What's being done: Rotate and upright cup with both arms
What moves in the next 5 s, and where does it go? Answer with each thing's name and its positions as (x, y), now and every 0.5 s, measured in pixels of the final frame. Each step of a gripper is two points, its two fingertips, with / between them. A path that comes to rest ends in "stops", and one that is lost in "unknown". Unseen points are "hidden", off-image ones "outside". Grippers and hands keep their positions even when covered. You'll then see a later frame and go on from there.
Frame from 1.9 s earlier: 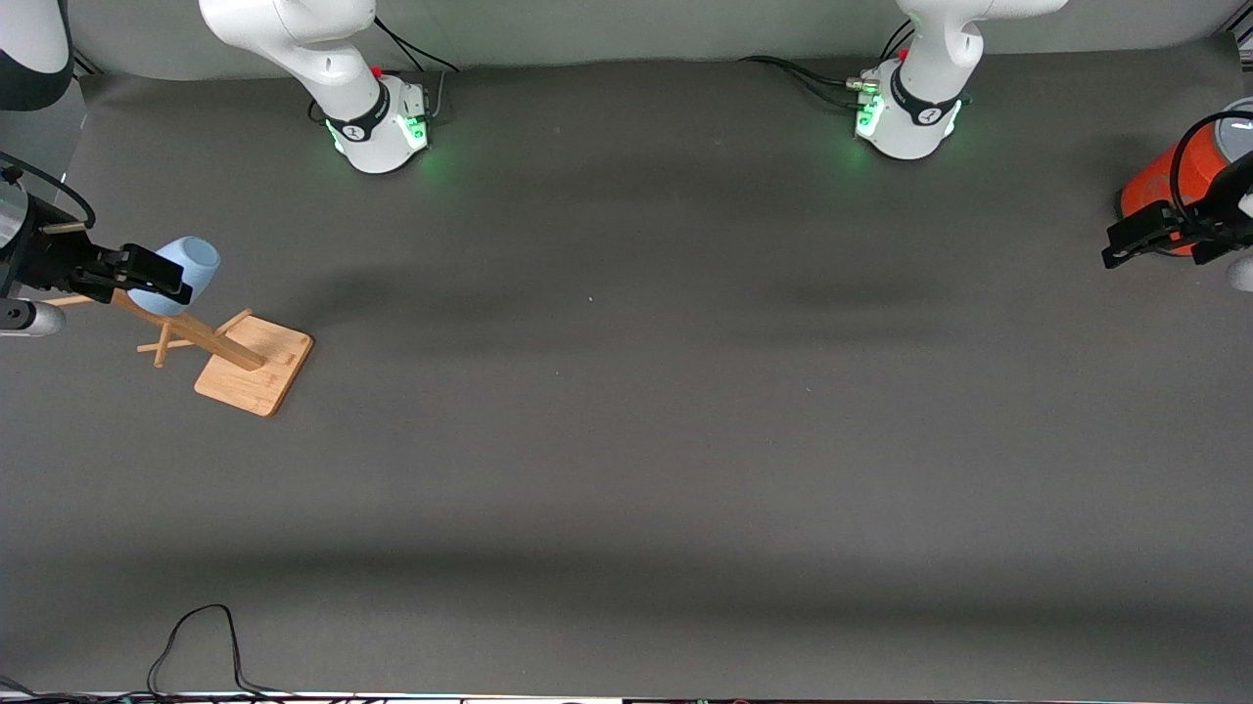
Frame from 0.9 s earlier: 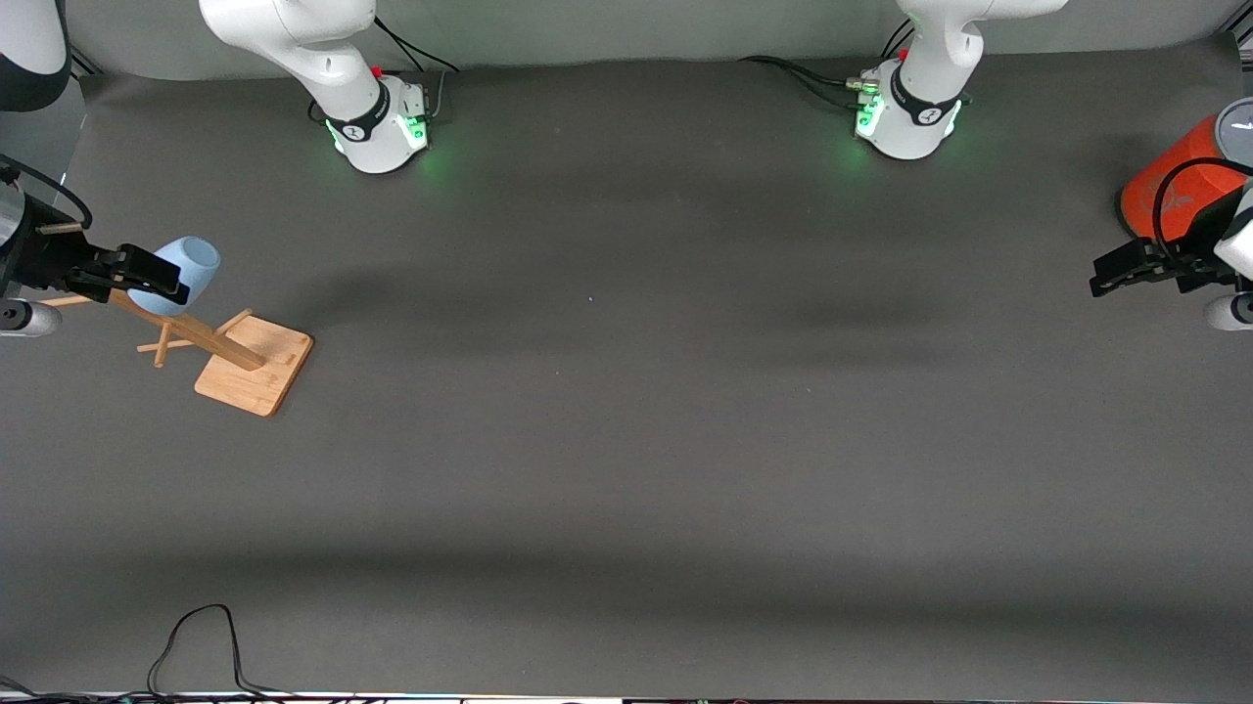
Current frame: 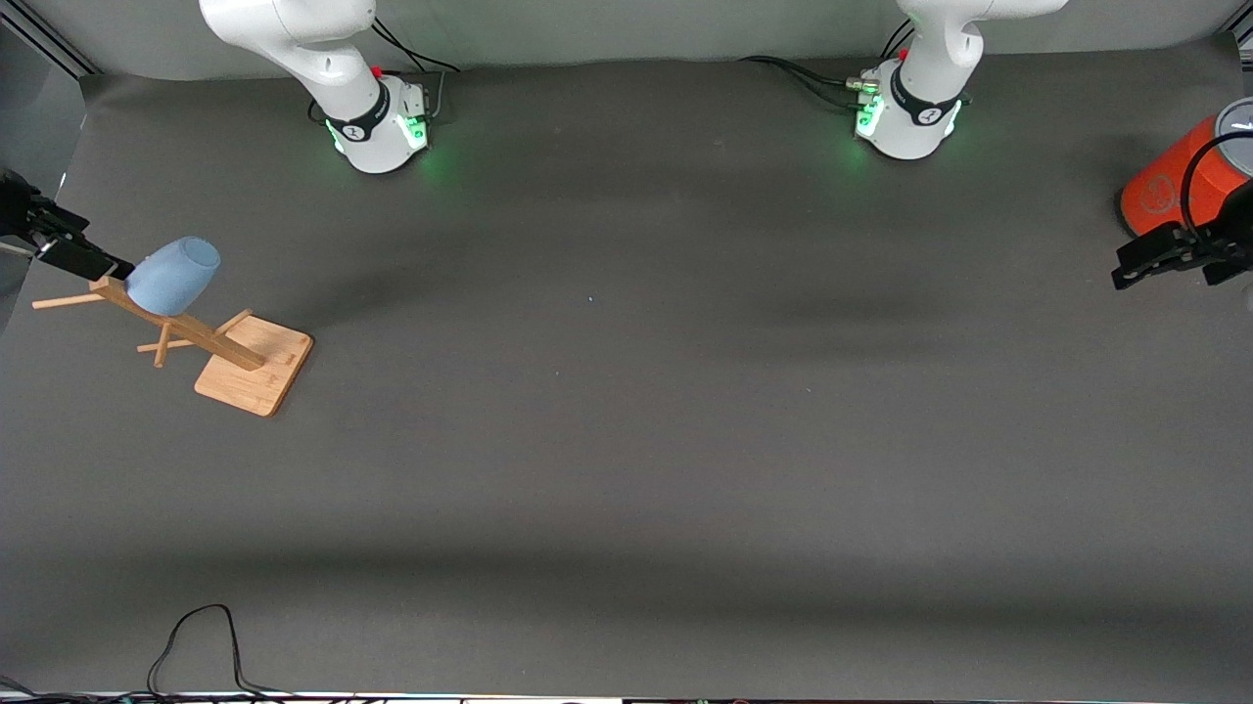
light blue cup: (174, 276) (174, 276) (174, 276) (174, 276) (176, 274) (176, 273) (174, 268) (206, 246) (334, 217) (453, 243) (571, 273)
robot's left gripper: (1119, 282)/(1205, 278) (1138, 262)/(1229, 258) (1126, 275)/(1214, 271) (1125, 274)/(1214, 270) (1118, 276)/(1206, 273) (1118, 276)/(1205, 273) (1117, 275)/(1204, 273) (1115, 276)/(1203, 273) (1115, 276)/(1202, 273) (1109, 284)/(1194, 282) (1104, 287)/(1188, 284)
robot's right gripper: (86, 231)/(129, 272) (96, 221)/(111, 279) (125, 235)/(135, 292) (162, 246)/(171, 299) (171, 255)/(179, 302) (173, 258)/(180, 302) (169, 256)/(178, 300) (198, 232)/(206, 278) (317, 205)/(324, 252) (473, 205)/(472, 252) (588, 257)/(581, 301)

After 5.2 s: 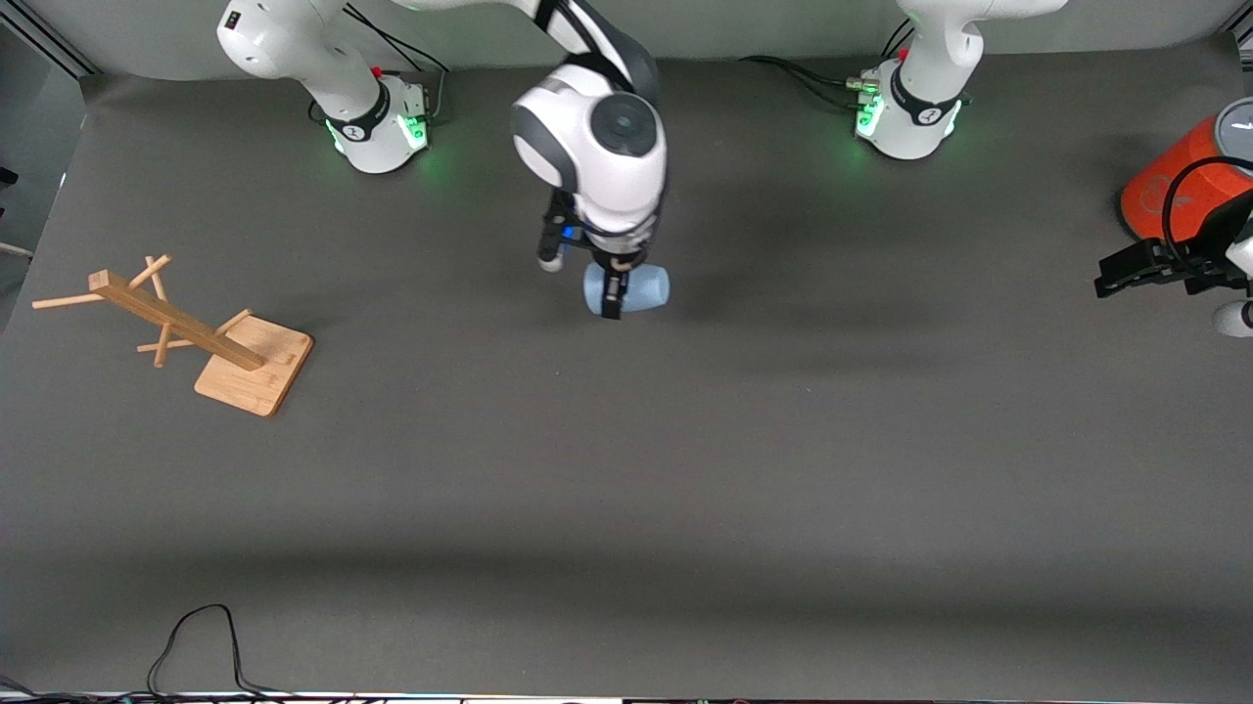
light blue cup: (626, 287) (667, 300) (685, 307) (690, 310) stops
robot's left gripper: (1102, 290)/(1186, 287) (1101, 295)/(1185, 292) (1098, 297)/(1181, 294) (1096, 300)/(1178, 298) (1096, 301)/(1178, 299) (1064, 301)/(1149, 300) (955, 287)/(1038, 283) (760, 298)/(829, 282) (663, 312)/(715, 296) (643, 294)/(689, 280) (665, 303)/(693, 293)
robot's right gripper: (622, 271)/(614, 313) (664, 281)/(657, 320) (676, 291)/(670, 328) (677, 289)/(671, 332) (690, 285)/(685, 330) (639, 251)/(639, 306) (430, 236)/(458, 300) (230, 258)/(288, 301) (157, 285)/(225, 297) (159, 295)/(227, 306) (140, 306)/(205, 316)

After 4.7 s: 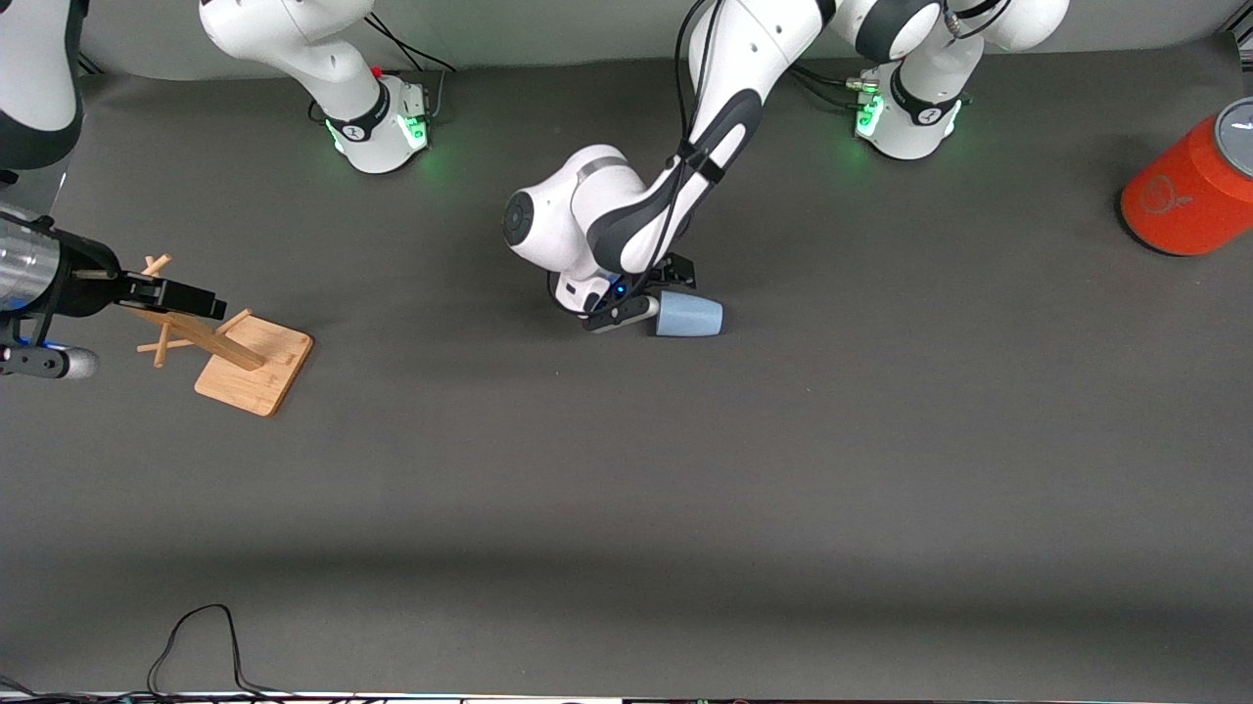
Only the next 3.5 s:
light blue cup: (689, 315) (691, 319) (681, 323) (695, 332) hidden hidden hidden (656, 315)
robot's left gripper: (651, 298)/(692, 284) (678, 305)/(692, 299) (691, 309)/(696, 307) (706, 317)/(711, 316) (669, 312)/(674, 311) (663, 310)/(669, 308) (644, 310)/(684, 301) (678, 341)/(739, 329)
robot's right gripper: (154, 300)/(220, 311) (136, 310)/(203, 319) (128, 313)/(195, 319) (134, 300)/(201, 304) (136, 298)/(205, 302) (134, 297)/(203, 302) (125, 301)/(195, 306) (124, 303)/(196, 304)

